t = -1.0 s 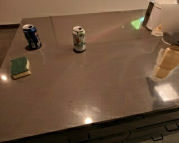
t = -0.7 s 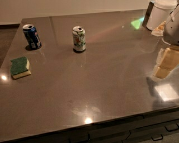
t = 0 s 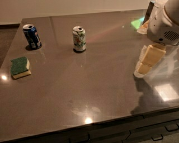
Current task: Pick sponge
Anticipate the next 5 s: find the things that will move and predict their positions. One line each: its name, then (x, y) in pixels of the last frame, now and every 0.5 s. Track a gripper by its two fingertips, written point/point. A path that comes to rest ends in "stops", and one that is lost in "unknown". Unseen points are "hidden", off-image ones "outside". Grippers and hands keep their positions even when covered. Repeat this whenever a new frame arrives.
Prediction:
robot gripper: (138, 76)/(138, 31) (119, 75)/(123, 32) (100, 73)/(108, 33) (83, 73)/(95, 34) (70, 72)/(83, 35) (61, 73)/(73, 37) (50, 75)/(62, 40) (39, 77)/(51, 44) (30, 79)/(41, 48) (24, 80)/(35, 51) (19, 82)/(30, 54)

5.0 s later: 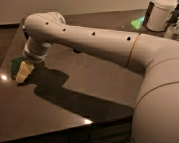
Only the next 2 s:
green and yellow sponge: (21, 68) (21, 67) (21, 66) (19, 60) (17, 55)
robot gripper: (19, 82)/(30, 54) (18, 80)/(25, 56) (17, 76)/(22, 59) (16, 71)/(21, 53) (15, 65)/(20, 47)

